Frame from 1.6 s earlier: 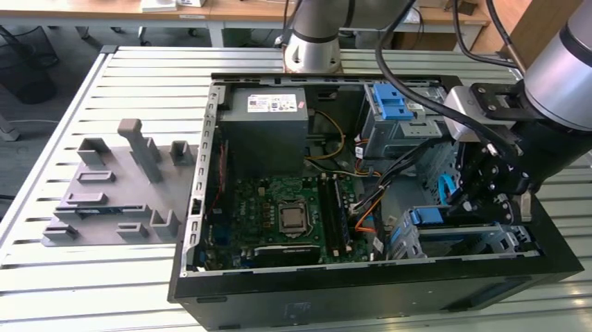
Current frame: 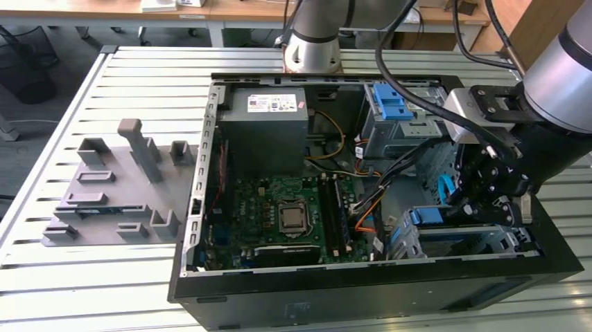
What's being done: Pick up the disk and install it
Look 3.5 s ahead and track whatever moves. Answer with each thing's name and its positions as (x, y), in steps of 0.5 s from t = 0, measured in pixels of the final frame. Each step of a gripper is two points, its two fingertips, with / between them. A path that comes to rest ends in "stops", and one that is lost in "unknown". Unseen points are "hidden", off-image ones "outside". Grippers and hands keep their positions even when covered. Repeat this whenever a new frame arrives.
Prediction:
gripper: (456, 204)/(460, 213) (457, 203)/(460, 213) (457, 202)/(461, 212) (458, 201)/(462, 211) (459, 199)/(463, 209) (462, 196)/(465, 206) (464, 200)/(464, 201) (464, 200)/(464, 201)

